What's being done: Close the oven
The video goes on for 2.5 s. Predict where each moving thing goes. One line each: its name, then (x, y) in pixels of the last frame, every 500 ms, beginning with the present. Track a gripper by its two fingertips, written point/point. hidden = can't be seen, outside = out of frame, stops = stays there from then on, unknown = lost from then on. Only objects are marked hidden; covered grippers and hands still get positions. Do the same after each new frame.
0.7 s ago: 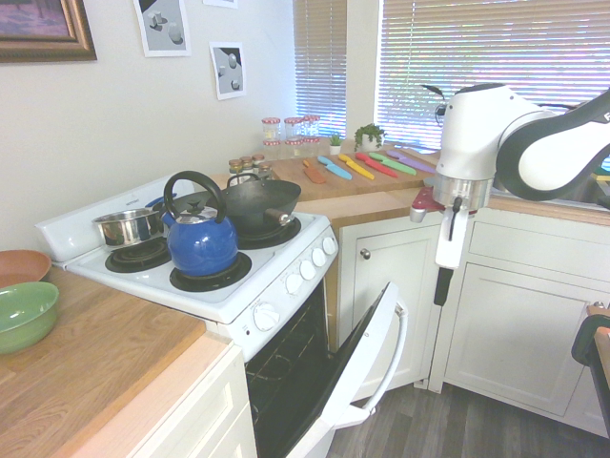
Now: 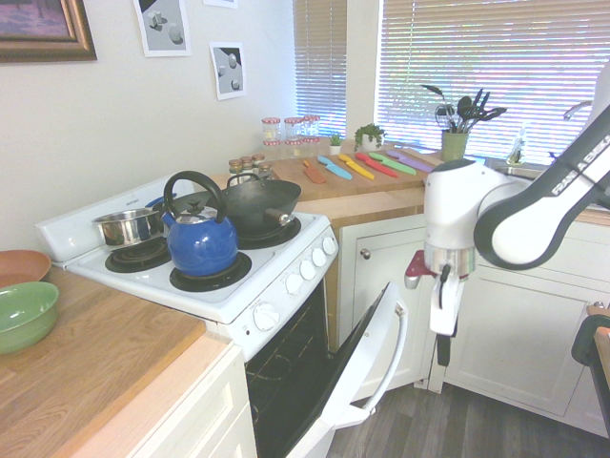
white oven door: (341, 381) (341, 381) (341, 381) (336, 382) (319, 387) (303, 391)
robot gripper: (443, 364)/(452, 336) (401, 391)/(413, 363) (381, 388)/(395, 361) (361, 388)/(376, 362) (333, 385)/(348, 359) (307, 376)/(324, 350)

